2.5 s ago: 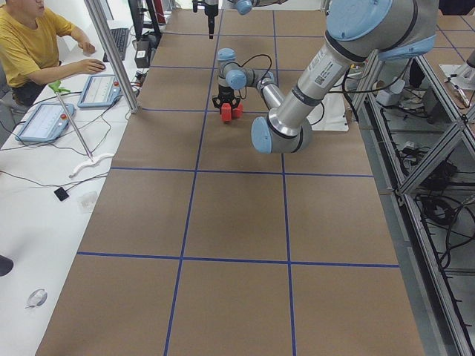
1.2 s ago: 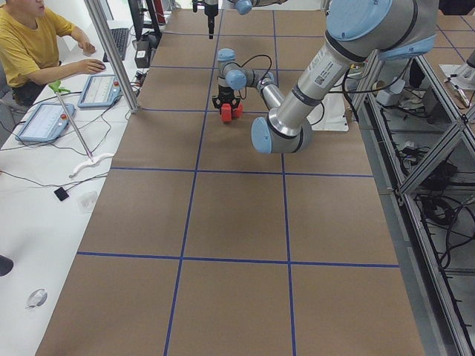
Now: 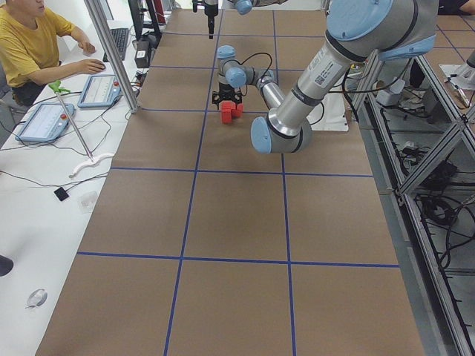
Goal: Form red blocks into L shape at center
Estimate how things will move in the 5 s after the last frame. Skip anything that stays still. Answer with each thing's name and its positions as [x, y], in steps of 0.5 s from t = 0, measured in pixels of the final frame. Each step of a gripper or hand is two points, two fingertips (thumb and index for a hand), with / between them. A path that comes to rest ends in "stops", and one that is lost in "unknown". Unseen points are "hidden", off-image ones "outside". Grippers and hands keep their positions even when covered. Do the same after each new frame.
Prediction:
hand on the left: [84, 52]/[94, 53] [76, 42]/[82, 41] [65, 29]/[65, 25] [54, 16]/[49, 9] [50, 10]/[44, 3] [49, 7]/[45, 2] stops
robot's left gripper: [219, 110]/[235, 110] [218, 105]/[235, 105] [206, 100]/[224, 98] [189, 115]/[206, 108] [172, 151]/[187, 137] [174, 204]/[187, 183] [193, 250]/[203, 225] [217, 276]/[221, 247] stops
robot's right gripper: [211, 40]/[210, 31] [211, 40]/[210, 31] [211, 40]/[211, 31] [211, 40]/[211, 32] [209, 35]/[209, 27] [213, 21]/[211, 13] [228, 11]/[226, 4] [236, 10]/[234, 3] stops

